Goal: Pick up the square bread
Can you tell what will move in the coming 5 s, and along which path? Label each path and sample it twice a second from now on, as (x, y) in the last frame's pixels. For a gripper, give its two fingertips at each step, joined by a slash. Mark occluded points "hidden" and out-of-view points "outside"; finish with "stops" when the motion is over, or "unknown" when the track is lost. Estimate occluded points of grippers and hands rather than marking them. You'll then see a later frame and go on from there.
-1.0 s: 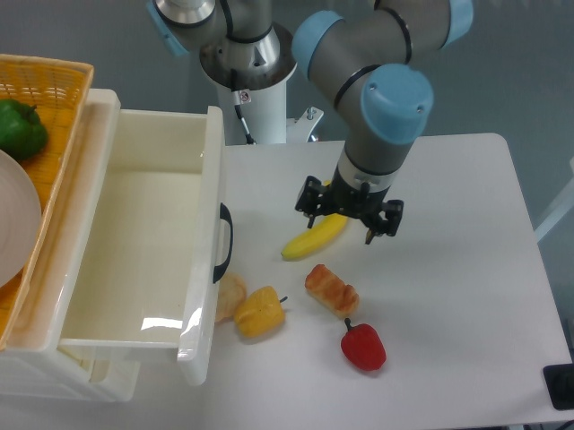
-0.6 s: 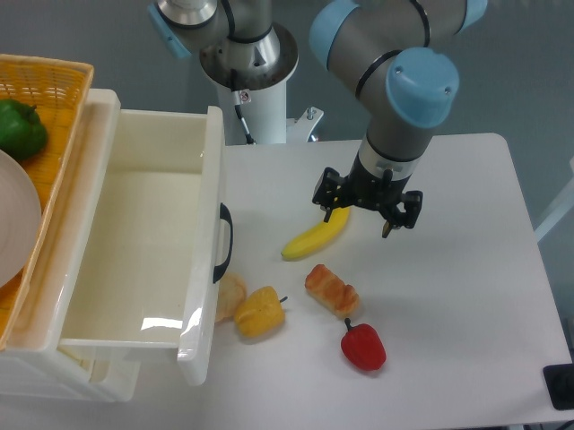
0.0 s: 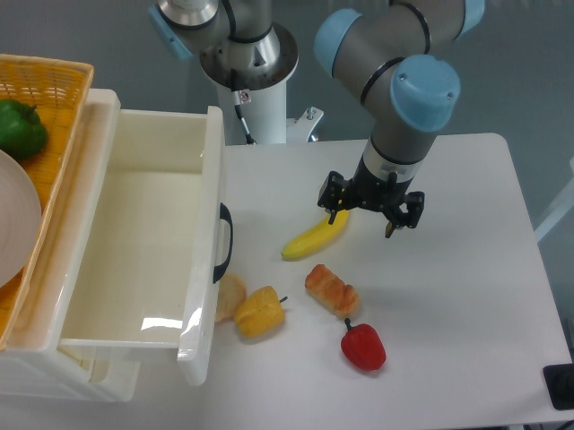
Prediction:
gripper: (385, 233)/(333, 220) (386, 244)/(335, 239) (384, 253)/(337, 256) (380, 261)/(334, 265) (369, 274)/(323, 280) (372, 281)/(328, 291) (371, 280)/(329, 296) (361, 288)/(318, 303) (361, 289)/(318, 303) (353, 292)/(326, 301) (348, 294)/(336, 297)

